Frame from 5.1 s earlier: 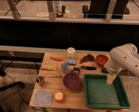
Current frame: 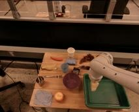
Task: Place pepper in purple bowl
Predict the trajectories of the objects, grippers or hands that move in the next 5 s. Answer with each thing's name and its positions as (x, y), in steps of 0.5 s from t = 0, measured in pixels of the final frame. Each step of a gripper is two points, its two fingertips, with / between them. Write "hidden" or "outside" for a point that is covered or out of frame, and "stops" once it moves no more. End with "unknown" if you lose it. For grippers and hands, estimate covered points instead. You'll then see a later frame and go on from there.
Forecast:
robot's right gripper: (93, 88)/(88, 72) (83, 84)/(78, 69) (69, 78)/(63, 64) (60, 73)/(55, 60) (56, 69)/(53, 61) (57, 67)/(56, 65) (61, 66)/(61, 64) (65, 65)/(64, 63) (67, 65)/(67, 62) (66, 69)/(63, 58) (64, 69)/(61, 56)

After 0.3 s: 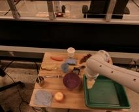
robot's right gripper: (89, 86)/(84, 70) (75, 81)/(69, 66) (64, 74)/(58, 61) (56, 71)/(52, 59) (58, 68)/(56, 63) (58, 66)/(58, 64) (62, 65)/(62, 63) (67, 65)/(67, 63) (66, 68)/(64, 60) (65, 70)/(62, 56) (62, 69)/(59, 56)

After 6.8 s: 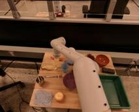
robot's right gripper: (55, 64)/(54, 54) (56, 62)/(55, 52) (57, 61)/(55, 51) (57, 61)/(55, 51) (57, 61)/(55, 51) (59, 62)/(57, 52) (59, 64)/(58, 54) (59, 64)/(58, 56) (59, 61)/(58, 56) (58, 59)/(58, 58) (57, 54)/(57, 53)

